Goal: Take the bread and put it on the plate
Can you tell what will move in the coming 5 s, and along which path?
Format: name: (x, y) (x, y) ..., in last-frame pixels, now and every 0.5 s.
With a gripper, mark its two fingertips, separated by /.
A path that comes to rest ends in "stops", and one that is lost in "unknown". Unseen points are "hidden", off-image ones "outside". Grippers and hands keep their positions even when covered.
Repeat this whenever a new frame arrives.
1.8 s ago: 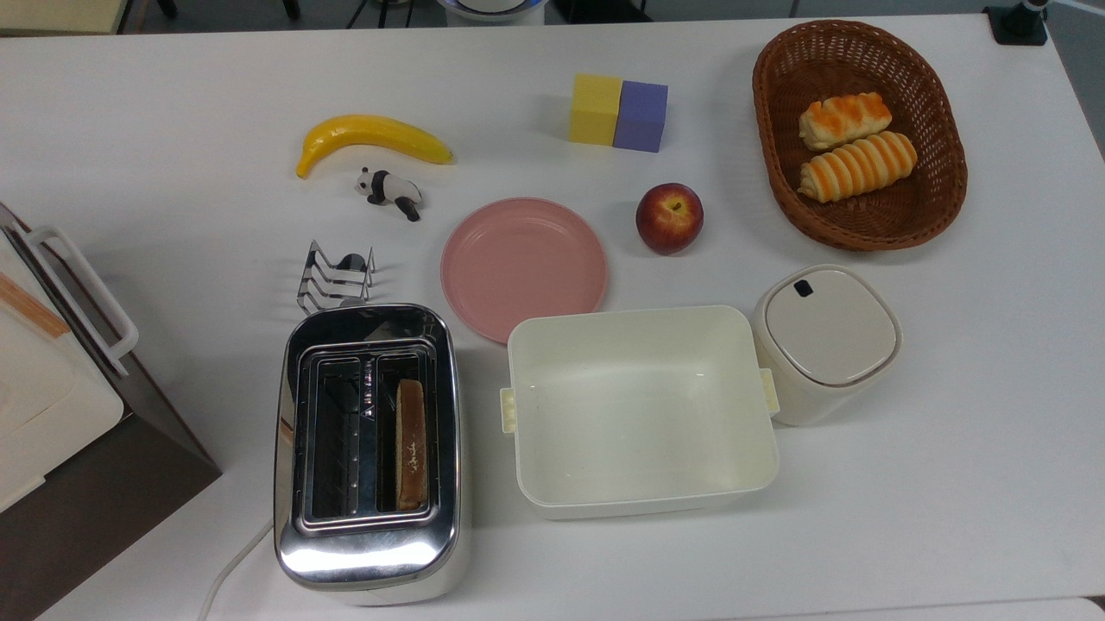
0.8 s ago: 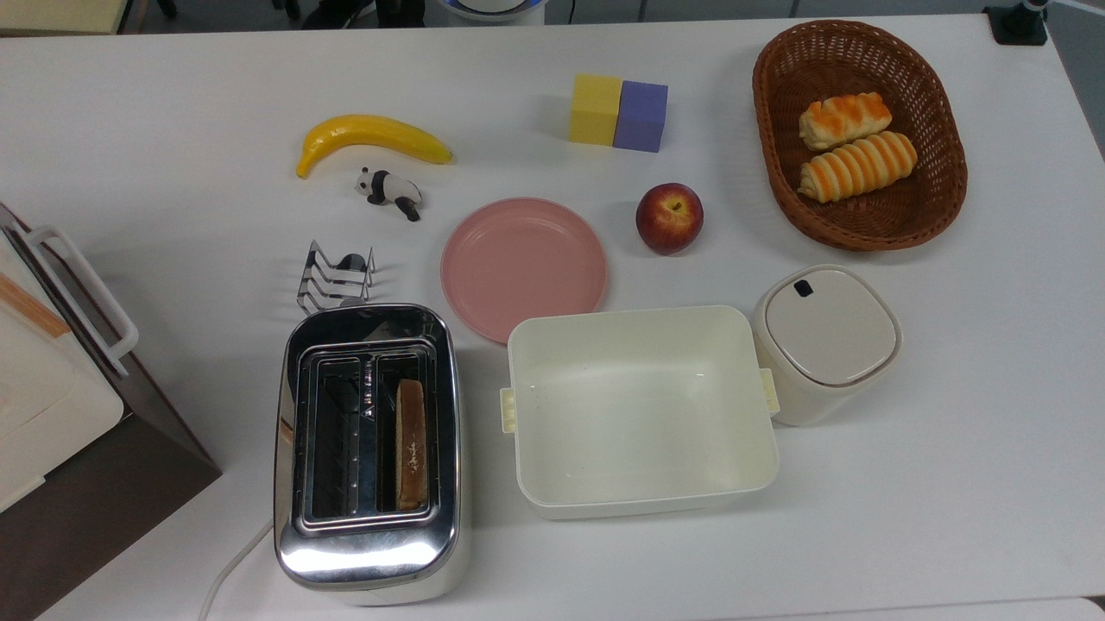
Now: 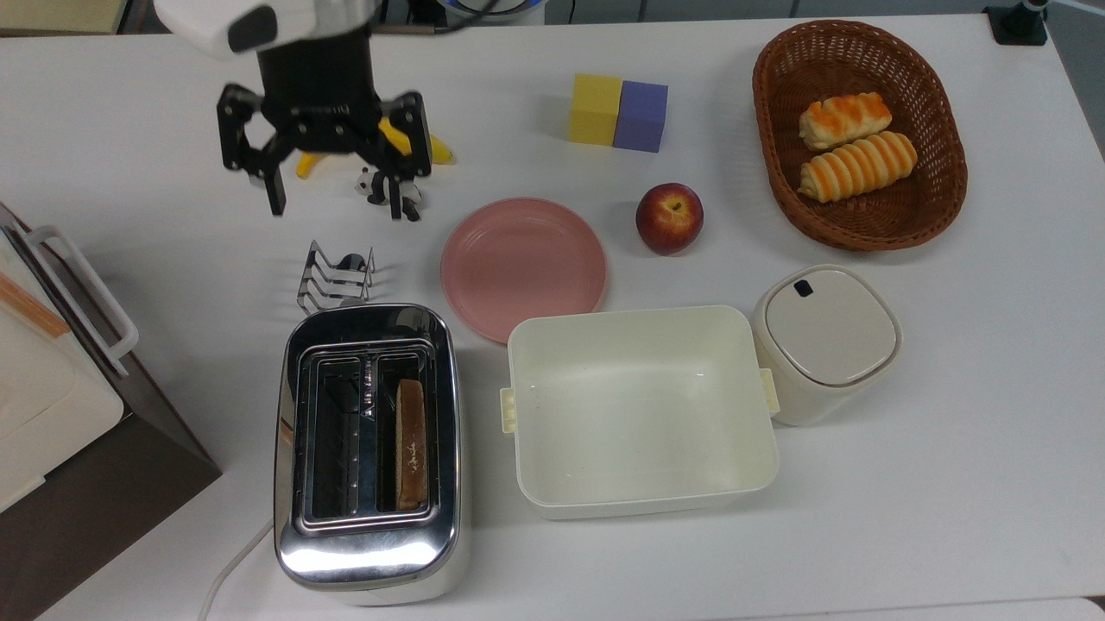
slice of bread: (413, 443) (413, 443) (413, 443) (413, 443) (413, 443) (413, 443) (409, 443) (401, 444) (397, 444) (378, 420) (370, 350)
gripper: (284, 210)/(391, 214) (275, 279)/(384, 284) (315, 338)/(421, 341) (332, 349)/(437, 349) (330, 378)/(435, 377) (323, 379)/(428, 379) (346, 398)/(434, 396) (383, 406)/(395, 406) (381, 406)/(391, 406) (357, 363)/(369, 364) (351, 270)/(365, 271)

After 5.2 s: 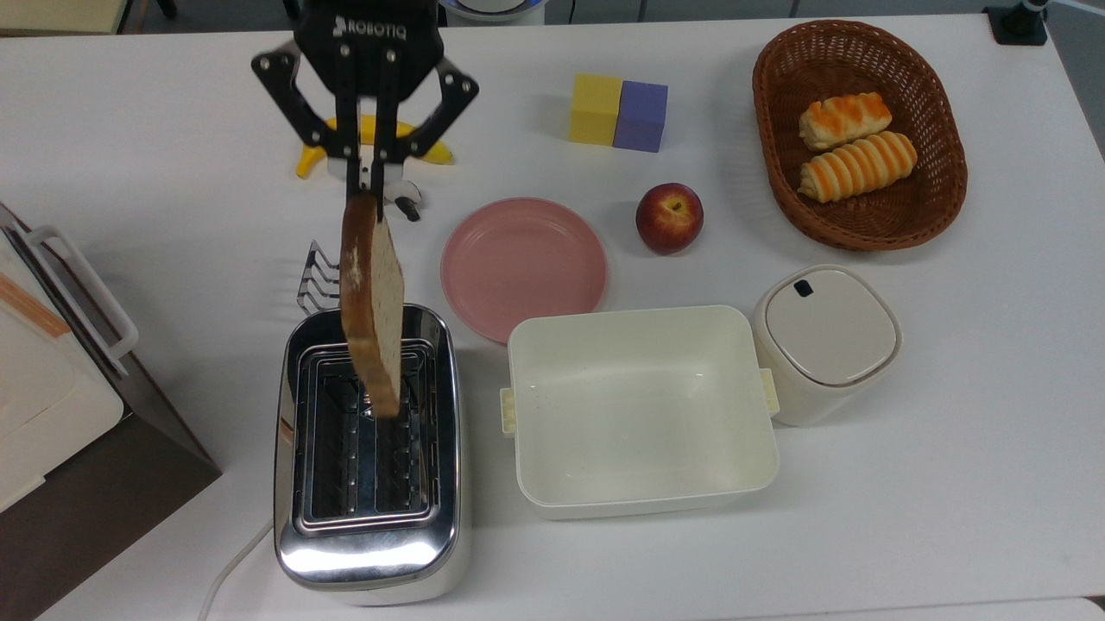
slice of bread: (373, 304) (432, 185) (501, 187) (506, 207) (484, 223) (462, 235) (464, 243) (495, 251) (532, 266) stops
gripper: (354, 219)/(368, 220) (412, 118)/(424, 118) (494, 145)/(503, 144) (500, 175)/(509, 173) (479, 196)/(487, 194) (454, 204)/(462, 202) (430, 211)/(477, 203) (414, 207)/(496, 195) (413, 206)/(496, 195) (366, 145)/(465, 150) outside

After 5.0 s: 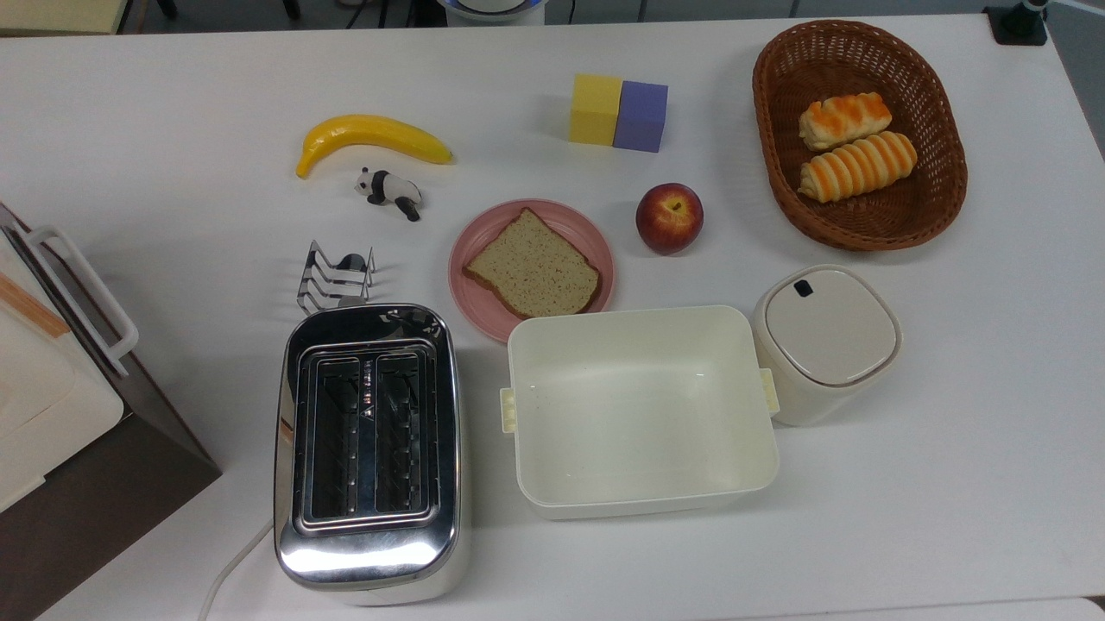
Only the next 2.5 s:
gripper: outside outside (437, 8)/(542, 6) (438, 10)/(542, 8) (455, 14)/(559, 10) (446, 18)/(550, 16)

